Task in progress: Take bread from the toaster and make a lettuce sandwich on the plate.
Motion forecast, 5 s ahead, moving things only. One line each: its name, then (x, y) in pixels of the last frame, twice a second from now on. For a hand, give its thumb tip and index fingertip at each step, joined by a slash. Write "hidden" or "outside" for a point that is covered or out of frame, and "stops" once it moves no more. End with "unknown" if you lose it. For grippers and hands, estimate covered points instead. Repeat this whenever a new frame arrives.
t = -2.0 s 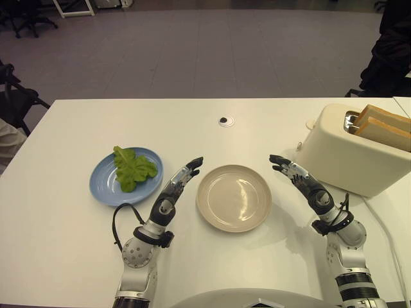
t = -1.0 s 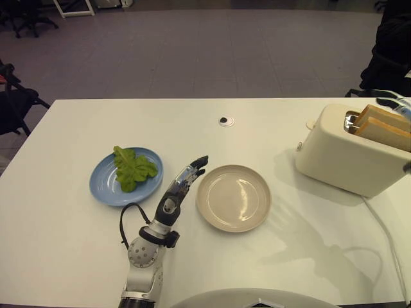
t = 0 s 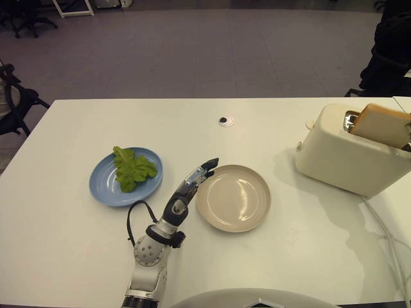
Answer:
white bread slice: (380, 128) (304, 115) (240, 178) (232, 198) stops
green lettuce leaf: (133, 169) (133, 169) (134, 169) (133, 168) (125, 164) (125, 164) (124, 164) (129, 167) (152, 171) (149, 175) (148, 176)
blue plate: (127, 176) (127, 176) (128, 176) (127, 175) (115, 168) (115, 168) (115, 168) (119, 169) (143, 173) (148, 175) (150, 175)
left robot hand: (178, 207)/(218, 159) (146, 190)/(179, 135) (140, 182)/(129, 148) (153, 193)/(137, 164) (144, 185)/(137, 166) (153, 183)/(138, 154) (137, 182)/(119, 159) (125, 178)/(119, 162) (141, 178)/(146, 166) (159, 158)/(163, 151) (162, 165)/(156, 143)
right robot hand: (408, 133)/(408, 124) (340, 110)/(331, 92) (254, 165)/(246, 154) (249, 154)/(227, 153) (253, 153)/(225, 153) (253, 153)/(226, 153) (255, 151)/(227, 152) (256, 150)/(227, 151) (256, 150)/(227, 151) (278, 145)/(238, 123) (295, 146)/(251, 115)

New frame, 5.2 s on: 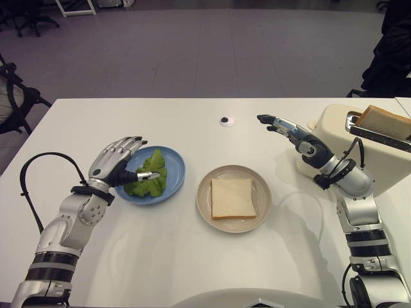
green lettuce leaf: (148, 176) (148, 177) (148, 179) (149, 179) (150, 179) (145, 174) (198, 182) (239, 189) (232, 192) (229, 194) (229, 194)
left robot hand: (160, 175)/(146, 142) (153, 178)/(146, 155) (146, 181)/(146, 167) (153, 183)/(148, 166) (163, 185)/(152, 160) (148, 180)/(147, 166) (199, 186)/(203, 173) (238, 192)/(245, 176) (233, 194)/(237, 160) (199, 199)/(213, 148) (154, 204)/(188, 145)
right robot hand: (301, 148)/(258, 117) (300, 150)/(258, 119) (300, 152)/(258, 121) (298, 153)/(257, 122) (297, 153)/(256, 123) (297, 153)/(256, 123) (298, 151)/(258, 120) (299, 149)/(261, 117) (300, 148)/(264, 110) (329, 138)/(312, 108) (377, 120)/(386, 103)

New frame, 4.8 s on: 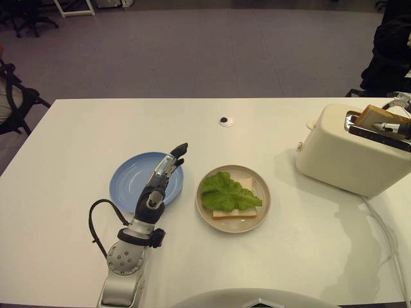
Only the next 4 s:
white bread slice: (232, 198) (232, 198) (232, 198) (234, 198) (238, 201) (240, 200) (238, 193) (236, 173) (232, 160)
white bread slice: (383, 127) (381, 116) (324, 103) (236, 186) (237, 192) (235, 194) (231, 187) (230, 167) (228, 155)
green lettuce leaf: (229, 194) (229, 194) (229, 194) (229, 194) (233, 195) (235, 195) (232, 187) (229, 168) (227, 156)
beige plate: (234, 198) (234, 198) (234, 198) (234, 199) (238, 201) (239, 200) (237, 191) (233, 169) (232, 158)
left robot hand: (153, 203)/(187, 144) (155, 205)/(189, 147) (158, 206)/(189, 148) (204, 223)/(213, 161) (241, 257)/(247, 205) (219, 251)/(230, 183) (196, 231)/(210, 158) (220, 201)/(219, 194) (225, 217)/(226, 167)
right robot hand: (372, 126)/(383, 109) (385, 110)/(390, 95) (352, 96)/(340, 77) (241, 174)/(234, 159) (243, 152)/(232, 142) (275, 149)/(249, 137) (294, 204)/(262, 183) (248, 203)/(249, 196) (285, 193)/(256, 161)

